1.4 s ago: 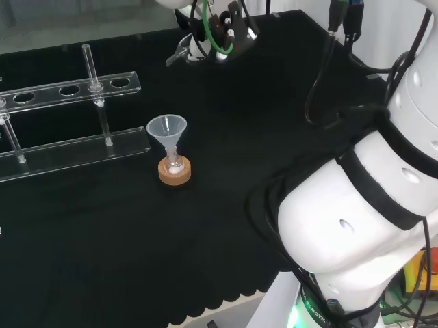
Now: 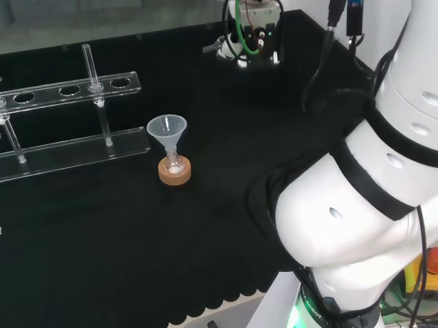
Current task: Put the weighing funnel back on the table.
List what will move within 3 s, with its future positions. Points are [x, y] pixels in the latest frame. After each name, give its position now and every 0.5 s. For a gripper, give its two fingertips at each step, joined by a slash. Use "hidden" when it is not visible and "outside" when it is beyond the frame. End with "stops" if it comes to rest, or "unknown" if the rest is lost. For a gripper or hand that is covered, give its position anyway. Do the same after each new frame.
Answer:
robot gripper: [203, 51]/[205, 49] [218, 68]/[220, 66] [232, 85]/[235, 83] [246, 102]/[250, 100] [248, 111]/[252, 109] [246, 124]/[249, 121] [241, 125]/[243, 121]

